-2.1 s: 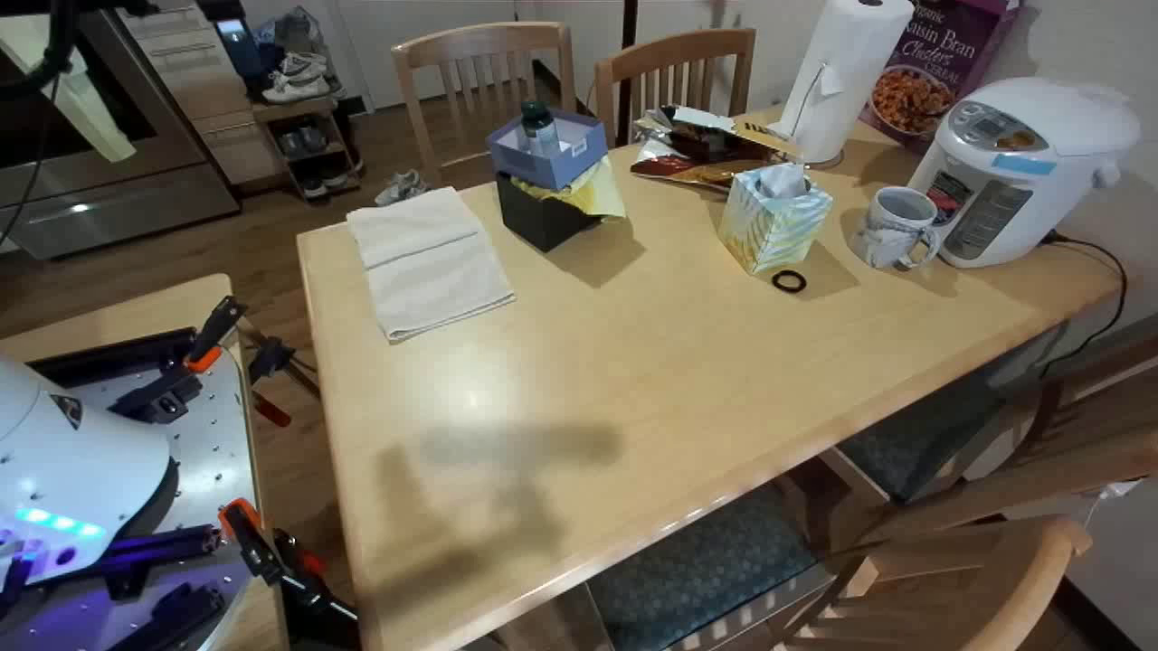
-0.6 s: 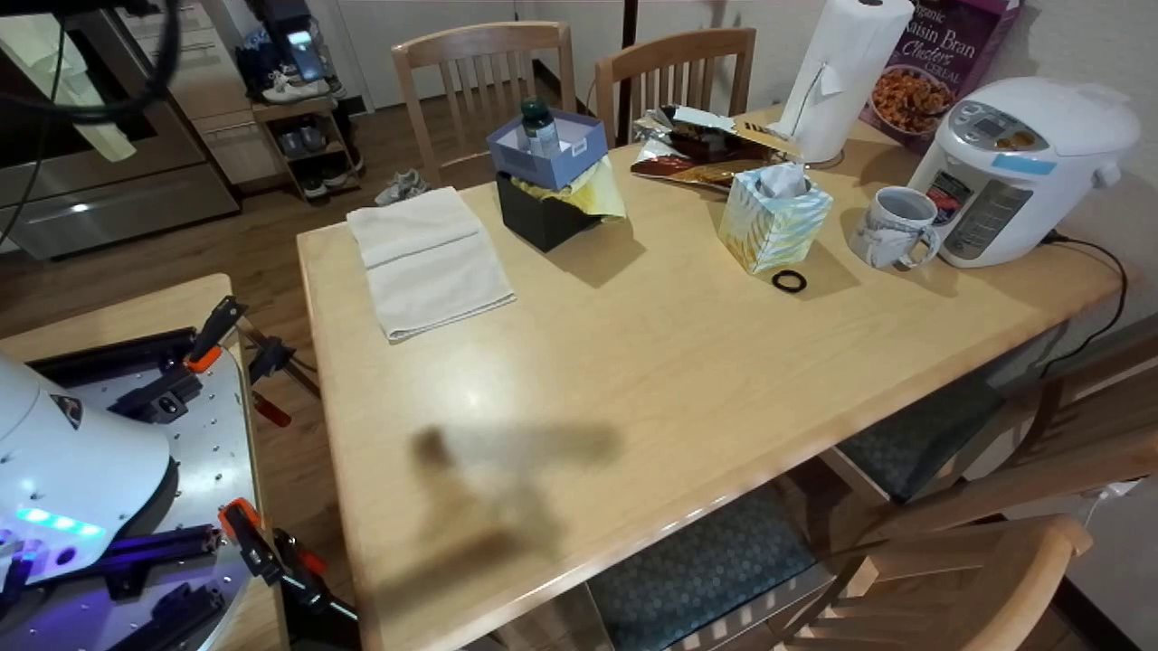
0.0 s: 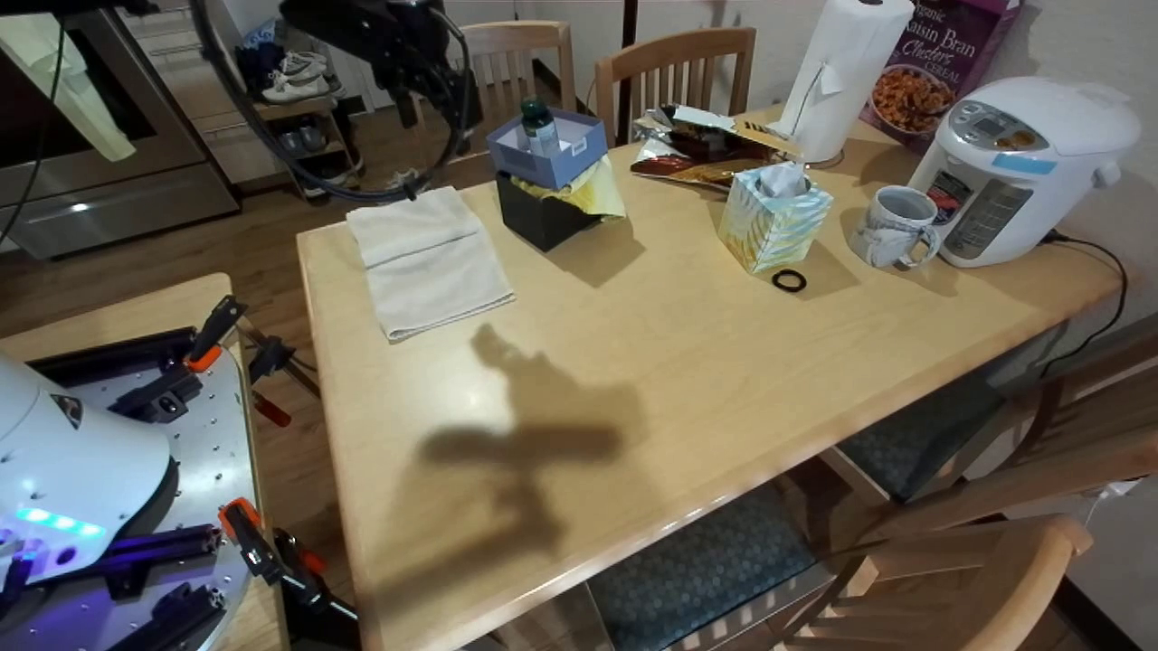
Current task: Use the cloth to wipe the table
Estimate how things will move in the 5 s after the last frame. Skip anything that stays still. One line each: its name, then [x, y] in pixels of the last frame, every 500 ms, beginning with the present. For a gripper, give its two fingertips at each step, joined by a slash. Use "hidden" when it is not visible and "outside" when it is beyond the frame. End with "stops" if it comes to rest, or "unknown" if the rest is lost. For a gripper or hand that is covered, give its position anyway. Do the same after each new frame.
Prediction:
white folded cloth: [429, 262] [429, 262] [429, 262] [429, 262] [431, 264] [431, 264] [431, 264] [431, 266] [433, 265] [445, 253] [467, 231]
gripper: [463, 153]/[415, 129] [472, 198]/[429, 169] [436, 214]/[413, 179] [425, 242]/[416, 214] [431, 232]/[427, 216] [438, 220]/[436, 213] [434, 236]/[430, 218] [432, 237]/[426, 215] [440, 256]/[434, 233] [457, 244]/[453, 232] [476, 214]/[475, 211]

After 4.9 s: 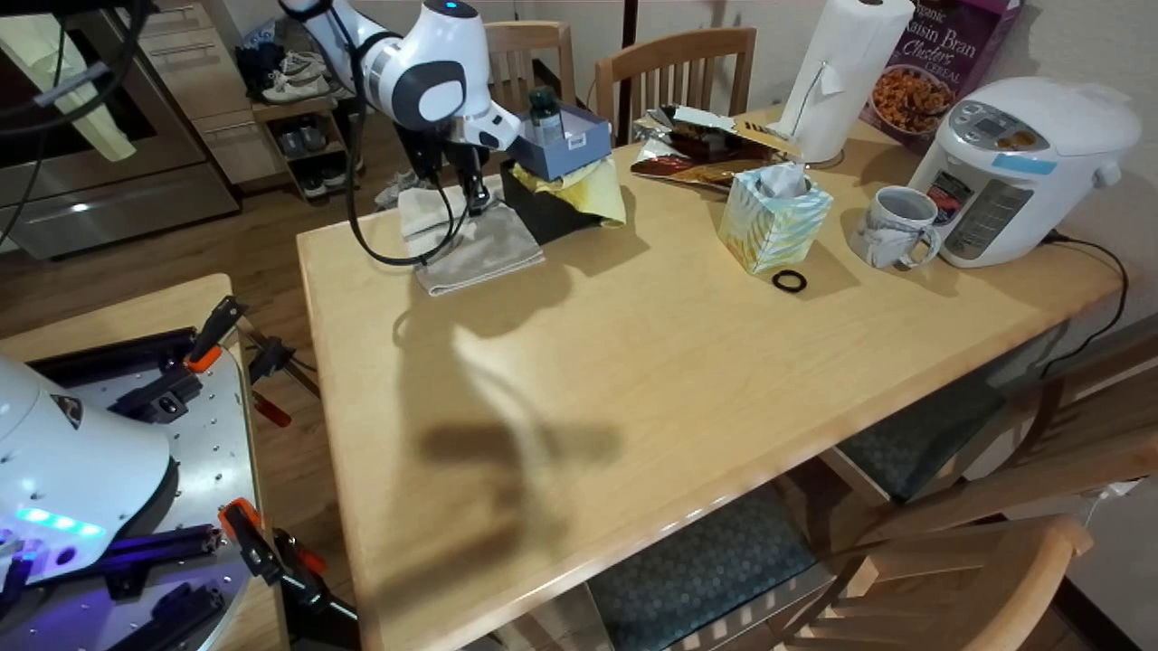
white folded cloth: [467, 231] [469, 226] [464, 236] [462, 250] [465, 297] [471, 356] [464, 355] [458, 306] [452, 289] [461, 301] [478, 360]
gripper: [475, 216]/[474, 213] [475, 209]/[473, 206] [471, 219]/[470, 216] [471, 227]/[470, 224] [474, 269]/[474, 265] [483, 316]/[482, 313] [472, 321]/[470, 317] [458, 279]/[455, 277] [446, 254]/[444, 252] [457, 273]/[456, 271] [480, 336]/[478, 333]

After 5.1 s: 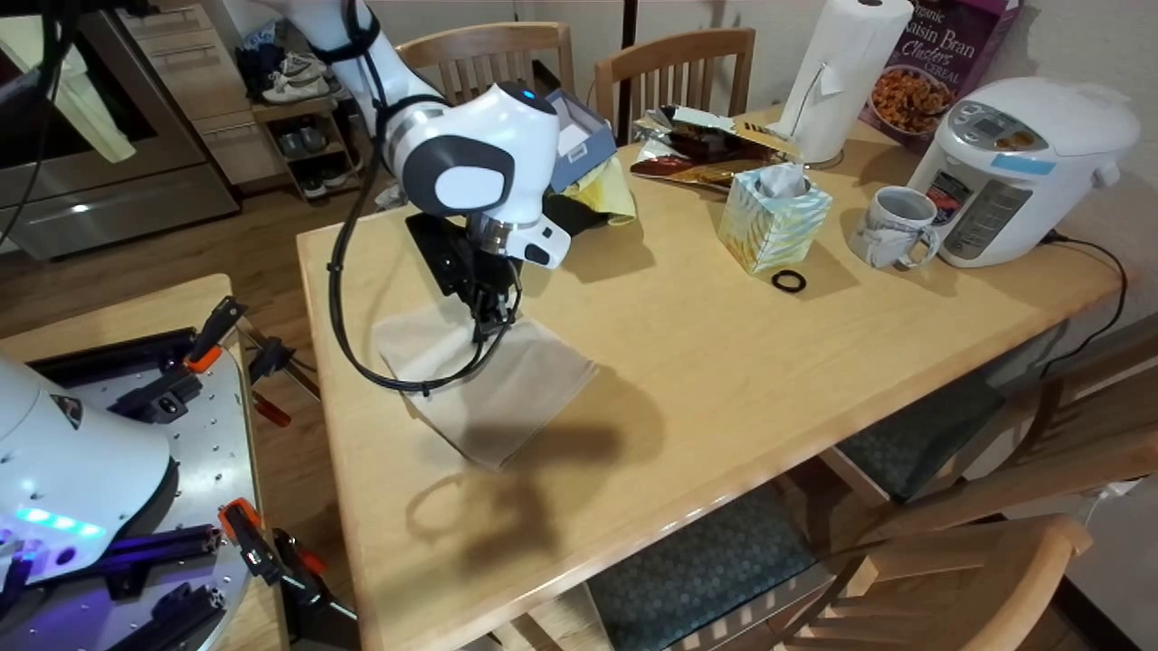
white folded cloth: [483, 376] [462, 332] [439, 279] [437, 284] [431, 334] [425, 385] [417, 369] [407, 321] [402, 309] [396, 310] [389, 315]
gripper: [480, 340]/[478, 337] [459, 302]/[457, 299] [435, 253]/[433, 250] [436, 259]/[434, 257] [434, 316]/[433, 312] [430, 364]/[429, 361] [419, 327]/[418, 323] [408, 288]/[407, 284] [403, 283]/[402, 280] [388, 290]/[377, 272] [372, 286]/[349, 254]

